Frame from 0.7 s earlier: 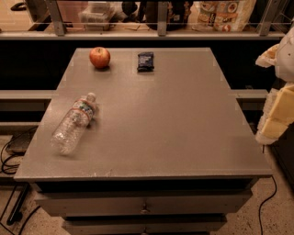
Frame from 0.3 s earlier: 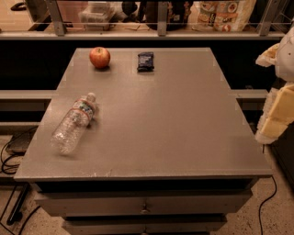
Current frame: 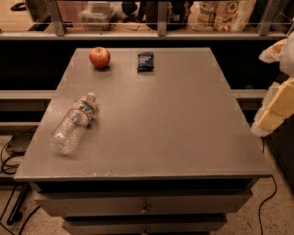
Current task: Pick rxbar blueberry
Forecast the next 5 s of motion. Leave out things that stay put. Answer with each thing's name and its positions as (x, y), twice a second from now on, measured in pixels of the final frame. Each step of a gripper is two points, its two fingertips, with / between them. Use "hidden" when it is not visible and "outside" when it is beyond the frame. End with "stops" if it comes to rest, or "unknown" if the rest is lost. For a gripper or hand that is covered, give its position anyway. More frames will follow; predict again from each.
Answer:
robot gripper: (255, 131)/(260, 57) (238, 104)/(261, 45) (221, 87)/(250, 38) (204, 75)/(234, 33) (189, 70)/(220, 34) (173, 70)/(205, 38) (156, 71)/(187, 42) (138, 70)/(167, 44) (130, 68)/(159, 44) (127, 66)/(156, 45) (124, 66)/(153, 48)

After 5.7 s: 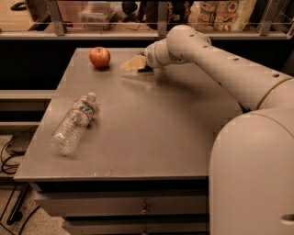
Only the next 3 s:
dark blue rxbar snack bar: (146, 61) (146, 62) (146, 62) (144, 62) (143, 61) (139, 49) (136, 25)
robot gripper: (122, 68)/(150, 51) (126, 69)/(150, 54) (129, 69)/(150, 56) (134, 64)/(147, 57) (136, 63)/(147, 58) (134, 51)/(144, 45) (134, 27)/(143, 20)

